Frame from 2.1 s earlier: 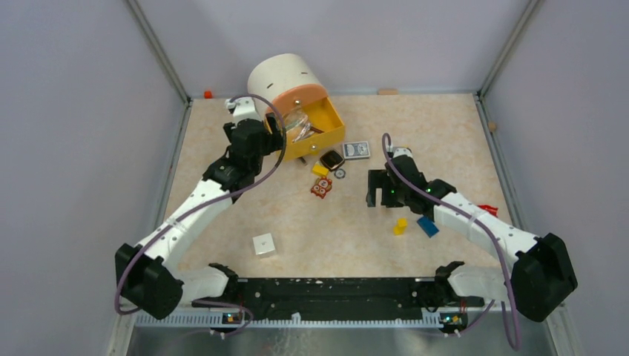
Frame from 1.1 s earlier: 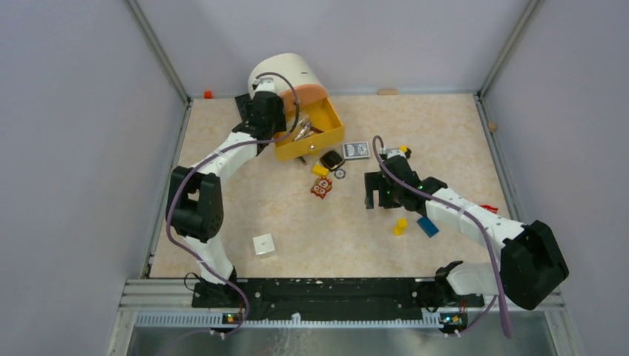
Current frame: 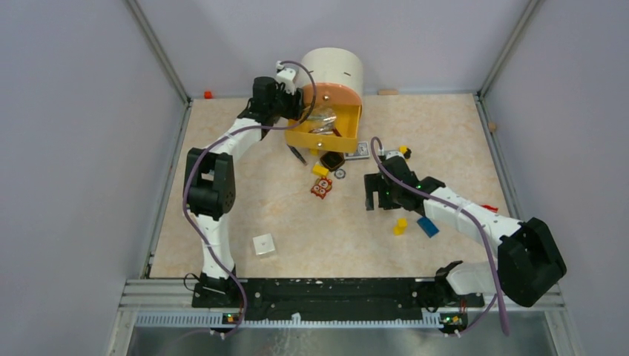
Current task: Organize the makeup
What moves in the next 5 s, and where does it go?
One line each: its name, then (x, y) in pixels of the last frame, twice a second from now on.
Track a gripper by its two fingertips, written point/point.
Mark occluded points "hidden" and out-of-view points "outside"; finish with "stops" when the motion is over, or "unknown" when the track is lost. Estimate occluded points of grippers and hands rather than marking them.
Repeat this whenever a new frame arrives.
cream round drawer organizer: (330, 88) (329, 88) (330, 87) (336, 87) (343, 87) stops
yellow drawer: (323, 128) (323, 127) (326, 127) (338, 126) (351, 126) stops
dark grey makeup pencil: (297, 153) (297, 153) (297, 153) (297, 153) (297, 153) (297, 153) (296, 154) (291, 153) (284, 135) (294, 124) hidden
robot's left gripper: (294, 103)/(307, 108) (287, 91)/(308, 95) (258, 96)/(277, 93) (278, 107)/(294, 107) (287, 119)/(305, 119) (281, 134)/(299, 130) (284, 147)/(298, 144) (288, 147)/(291, 146) (276, 122)/(280, 121) (333, 104)/(336, 107) (370, 117)/(371, 121)
robot's right gripper: (368, 203)/(393, 200) (367, 201)/(392, 199) (366, 202)/(391, 200) (366, 202)/(391, 200) (366, 202)/(391, 199) (366, 202)/(391, 199) (366, 201)/(391, 199) (367, 200)/(392, 198) (373, 195)/(399, 194) (395, 177)/(422, 183) (412, 176)/(439, 183)

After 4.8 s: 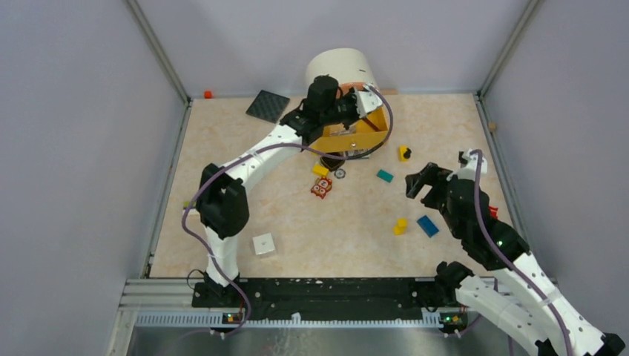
yellow drawer: (351, 126) (351, 126) (351, 126) (351, 126) (351, 126) (350, 124) (347, 114) (344, 105) (344, 101) stops
robot's left gripper: (369, 108)/(371, 112) (366, 111)/(371, 130) (341, 72)/(362, 97) (266, 156)/(296, 167) (243, 182)/(273, 189) stops
robot's right gripper: (409, 176)/(435, 183) (412, 178)/(440, 184) (408, 180)/(435, 186) (385, 180)/(409, 183) (364, 173)/(387, 175) (338, 145)/(360, 145) (332, 125)/(355, 125) (331, 104)/(353, 104) (331, 100)/(353, 97) (333, 116)/(353, 112) (336, 116)/(353, 114)

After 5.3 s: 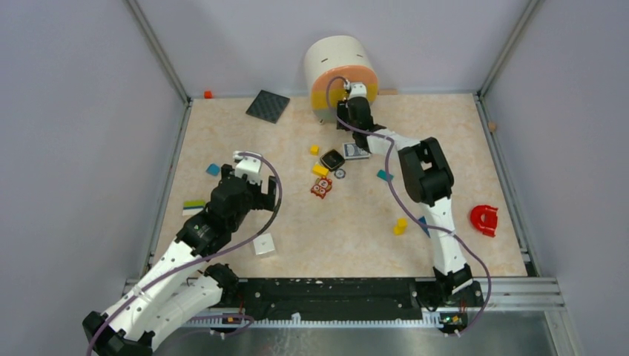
grey-green drawer: (343, 112) (344, 115) (345, 119) (347, 122) stops
black square compact: (332, 159) (332, 159) (332, 159) (332, 159) (332, 159) (332, 159) (332, 160) (331, 161) (332, 166) (335, 183) (338, 193)
small round poker chip: (340, 173) (340, 173) (340, 173) (340, 173) (340, 173) (340, 173) (340, 173) (340, 173) (341, 177) (350, 188) (356, 193)
robot's right gripper: (339, 118)/(351, 117) (341, 122)/(345, 121) (345, 132)/(349, 131) (348, 142)/(353, 142) (341, 150)/(355, 148) (325, 155)/(345, 152) (323, 152)/(344, 151) (323, 153)/(340, 152) (323, 155)/(339, 154) (327, 174)/(341, 172) (330, 192)/(350, 184)

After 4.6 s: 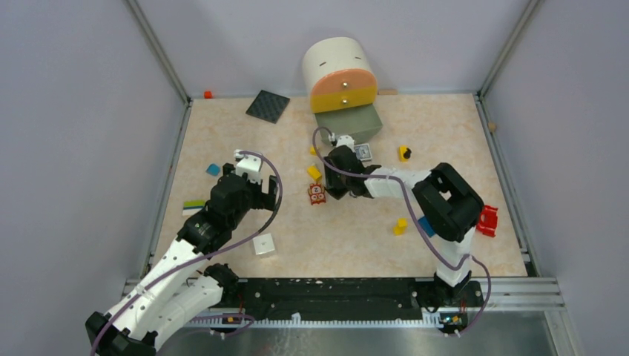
black square compact: (336, 188) (339, 195) (339, 197) (339, 197) (343, 196) hidden hidden hidden hidden (350, 129) (350, 129)
robot's left gripper: (247, 180)/(276, 188) (248, 180)/(276, 188) (247, 180)/(276, 188) (207, 177)/(240, 175) (211, 178)/(243, 177) (211, 178)/(244, 177) (213, 177)/(245, 177) (214, 177)/(246, 177) (214, 177)/(247, 177) (236, 184)/(266, 183) (241, 222)/(267, 211)
robot's right gripper: (328, 180)/(342, 177) (331, 192)/(351, 182) (327, 197)/(341, 179) (330, 203)/(341, 185) (333, 202)/(343, 189) (334, 130)/(352, 123) (334, 114)/(352, 112) (330, 120)/(347, 117) (329, 121)/(349, 117) (341, 121)/(364, 120) (367, 169)/(392, 172)

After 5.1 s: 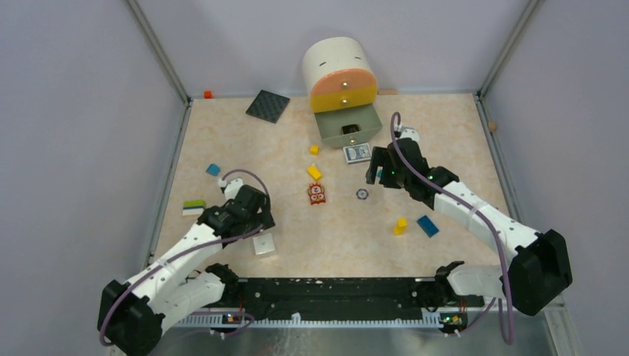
small white square box: (263, 245) (266, 242) (271, 236) hidden hidden hidden hidden (338, 125) stops
robot's left gripper: (242, 233)/(268, 222) (248, 243)/(275, 234) (259, 241)/(276, 237) (310, 159)/(327, 159) (343, 116)/(359, 117) (338, 114)/(354, 115) (334, 120)/(355, 122) (331, 109)/(355, 112) (309, 120)/(336, 124) (262, 156)/(291, 163) (236, 180)/(266, 186)
robot's right gripper: (368, 174)/(392, 177) (363, 178)/(387, 180) (361, 180)/(385, 182) (375, 181)/(398, 184) (390, 186)/(414, 191) (391, 190)/(415, 195) (391, 190)/(415, 195) (392, 191)/(415, 195) (392, 189)/(412, 193) (366, 150)/(372, 150) (350, 125)/(350, 125)

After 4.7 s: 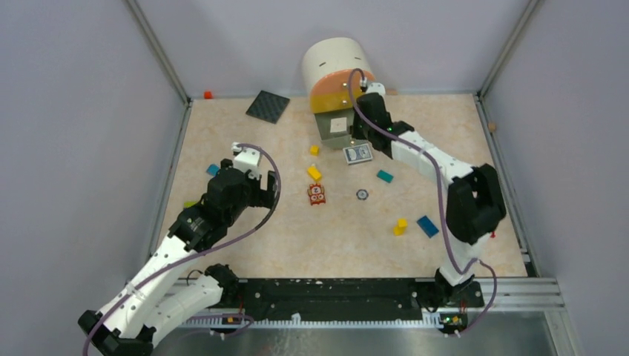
grey-green drawer: (349, 126) (349, 127) (348, 128) (342, 125) (336, 123) stops
small white square box: (338, 125) (338, 125) (336, 125) (331, 122) (325, 120) stops
robot's left gripper: (247, 177)/(276, 185) (233, 179)/(263, 183) (234, 178)/(265, 182) (235, 178)/(265, 182) (236, 178)/(266, 183) stops
robot's right gripper: (356, 128)/(356, 128) (350, 120)/(350, 120) (348, 123)/(349, 123) (338, 121)/(339, 121) (348, 122)/(348, 122) (363, 116)/(364, 116) (391, 123)/(394, 123) (412, 168)/(416, 169) (381, 167)/(388, 168) (335, 163)/(342, 163) (336, 139)/(351, 141)

